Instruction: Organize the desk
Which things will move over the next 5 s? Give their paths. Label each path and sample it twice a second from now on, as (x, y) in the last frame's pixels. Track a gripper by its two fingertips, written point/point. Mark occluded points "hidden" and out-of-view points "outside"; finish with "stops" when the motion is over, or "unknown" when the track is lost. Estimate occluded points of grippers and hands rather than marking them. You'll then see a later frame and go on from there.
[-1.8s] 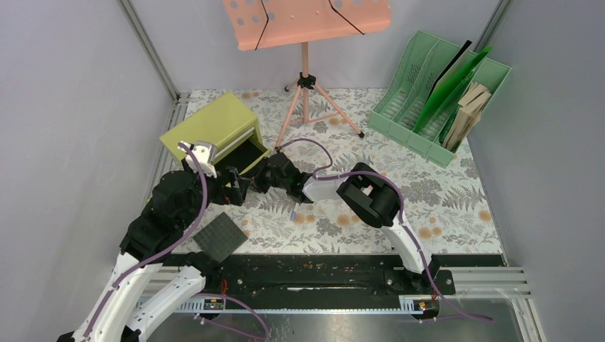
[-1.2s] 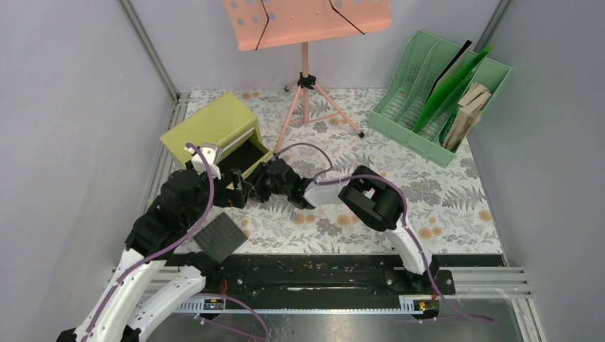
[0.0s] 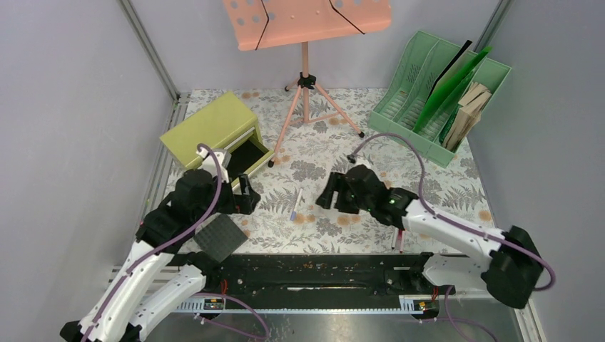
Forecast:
white marker with blue cap: (297, 204) (297, 204) hidden hidden hidden (308, 197) (298, 184) (273, 164) hidden hidden hidden
robot's left gripper: (233, 193)/(260, 196) (255, 211)/(279, 208) (277, 212)/(301, 213) (283, 212)/(304, 215) (294, 212)/(302, 214) (298, 215)/(299, 215) (303, 201)/(304, 201) (270, 171)/(271, 171) (247, 169)/(249, 169) (235, 173)/(236, 173) (224, 171)/(234, 174)
robot's right gripper: (316, 201)/(334, 204) (351, 216)/(372, 219) (362, 212)/(386, 215) (369, 215)/(394, 221) stops

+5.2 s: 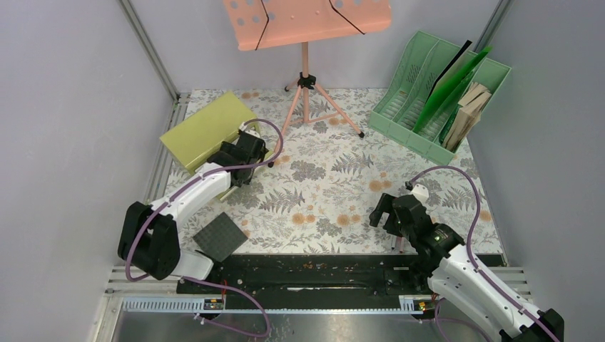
white marker with black cap: (395, 233) (395, 233) (395, 233) (395, 233) (395, 233) (395, 233) (395, 233) (389, 230) (384, 229) (370, 219) (343, 221)
robot's left gripper: (219, 169)/(237, 175) (234, 166)/(255, 171) (255, 184)/(277, 193) (260, 187)/(282, 195) (262, 189)/(283, 197) (263, 191)/(284, 199) (264, 192)/(285, 199) (264, 192)/(285, 200) (263, 193)/(284, 201) (278, 208)/(295, 210) (306, 234)/(318, 232)
robot's right gripper: (371, 216)/(395, 223) (371, 217)/(396, 225) (371, 216)/(396, 224) (381, 216)/(405, 224) (389, 221)/(404, 226) (389, 224)/(398, 227) (388, 225)/(398, 228) (387, 226)/(393, 228) (385, 226)/(385, 226) (370, 214)/(370, 214) (336, 216)/(336, 216)

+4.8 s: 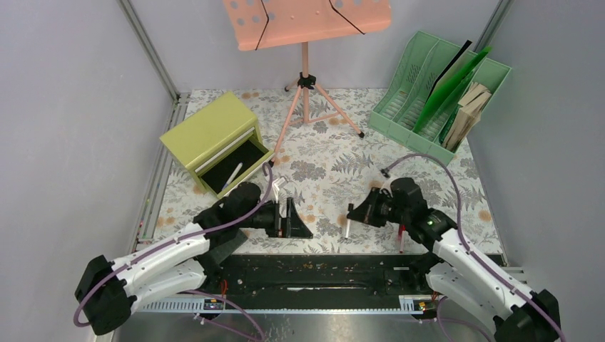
white marker with black cap: (349, 221) (332, 220) (331, 220) (329, 216) (303, 197) (274, 176) hidden hidden hidden hidden hidden
robot's left gripper: (298, 234)/(312, 234) (314, 233)/(324, 229) (330, 233)/(333, 232) (329, 231)/(329, 230) (303, 214)/(304, 214) (274, 192)/(275, 193) (251, 182)/(251, 183) (240, 175)/(241, 175) (233, 167)/(234, 168) (225, 167)/(229, 169) (221, 164)/(227, 167)
robot's right gripper: (349, 216)/(349, 216) (332, 214)/(332, 214) (330, 215)/(330, 215) (327, 211)/(337, 220) (339, 217)/(352, 227) (348, 230)/(365, 240) stops

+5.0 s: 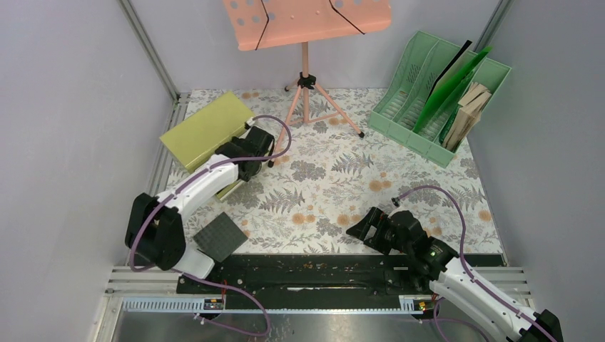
thin red pen: hidden hidden hidden hidden (400, 225) (400, 225) (400, 225) (399, 224) (392, 217) (371, 205) (334, 223)
robot's left gripper: (221, 164)/(227, 167) (223, 160)/(239, 163) (242, 191)/(266, 196) (270, 221)/(285, 216) (271, 226)/(287, 221) (271, 229)/(287, 223) (270, 229)/(286, 224) (268, 232)/(285, 228) (266, 220)/(284, 218) (264, 216)/(283, 216) (277, 219)/(291, 216)
robot's right gripper: (347, 232)/(364, 242) (347, 232)/(364, 242) (348, 232)/(367, 243) (343, 214)/(368, 220) (372, 208)/(400, 217) (392, 210)/(415, 219) (394, 208)/(409, 213) (397, 213)/(406, 214) (395, 206)/(395, 206) (374, 182)/(374, 182) (336, 201)/(336, 201)

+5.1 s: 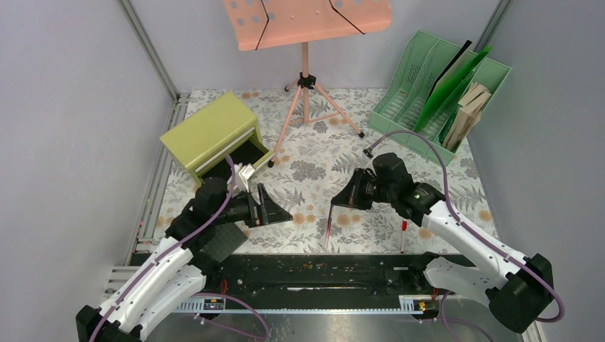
thin red pen: (329, 226) (319, 220) (316, 223) (316, 220) (310, 208) (286, 190) (265, 173) hidden hidden hidden hidden
robot's left gripper: (280, 219)/(292, 216) (294, 225)/(300, 221) (312, 235)/(316, 233) (318, 235)/(318, 235) (313, 229)/(314, 229) (289, 208)/(290, 207) (259, 189)/(261, 189) (238, 179)/(240, 180) (234, 174)/(235, 175) (227, 171)/(229, 172) (222, 174)/(224, 174)
robot's right gripper: (333, 201)/(333, 201) (324, 199)/(324, 199) (322, 199)/(322, 199) (322, 198)/(324, 200) (325, 201)/(339, 212) (330, 212)/(346, 223) (331, 216)/(347, 227) (333, 220)/(350, 231) (335, 223)/(352, 234) (336, 227)/(354, 238) (336, 229)/(355, 240)

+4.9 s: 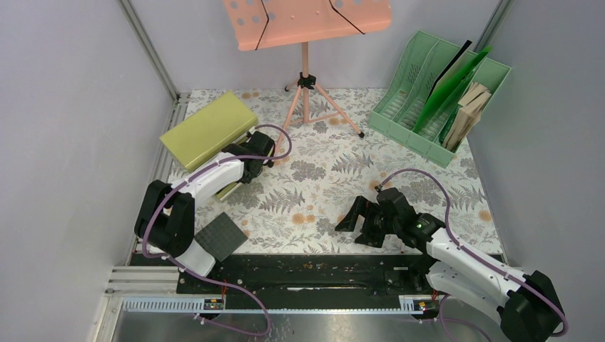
robot's left gripper: (223, 174)/(224, 174) (212, 166)/(230, 176) (220, 164)/(243, 172) (246, 170)/(272, 175) (269, 187)/(288, 192) (273, 204)/(292, 208) (274, 207)/(293, 209) stops
robot's right gripper: (336, 229)/(355, 240) (336, 229)/(355, 241) (336, 229)/(354, 240) (336, 229)/(354, 240) (338, 231)/(356, 242) (351, 229)/(373, 239) (377, 223)/(406, 230) (388, 225)/(415, 235) (390, 229)/(404, 234) (394, 224)/(409, 229) (396, 223)/(407, 229)

